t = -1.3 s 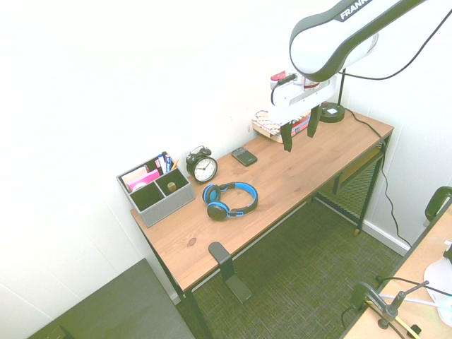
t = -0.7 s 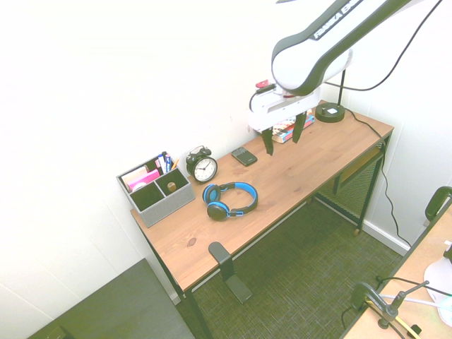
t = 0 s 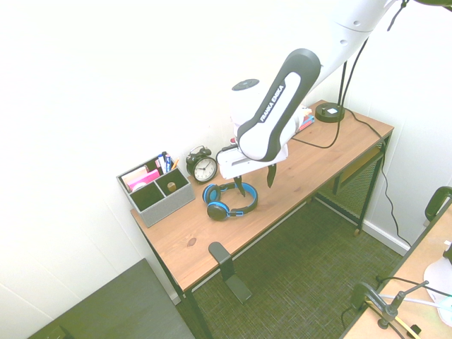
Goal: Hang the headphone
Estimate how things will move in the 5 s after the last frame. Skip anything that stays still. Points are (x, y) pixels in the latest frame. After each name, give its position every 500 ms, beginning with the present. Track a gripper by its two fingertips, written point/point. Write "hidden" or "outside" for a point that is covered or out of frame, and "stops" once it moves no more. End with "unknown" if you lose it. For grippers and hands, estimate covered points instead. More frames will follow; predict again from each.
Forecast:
blue and black headphones: (230, 201) (230, 201) (230, 201) (218, 194) (209, 198) (221, 269) (238, 305) (240, 311) (240, 310) (241, 307) (242, 304)
robot gripper: (244, 196)/(270, 188) (247, 201)/(267, 195) (248, 203)/(259, 200) (240, 191)/(247, 188) (234, 187)/(237, 185) (233, 241)/(236, 238) (249, 273)/(252, 270) (250, 282)/(254, 279) (240, 281)/(247, 274) (229, 276)/(240, 264) (218, 272)/(233, 253)

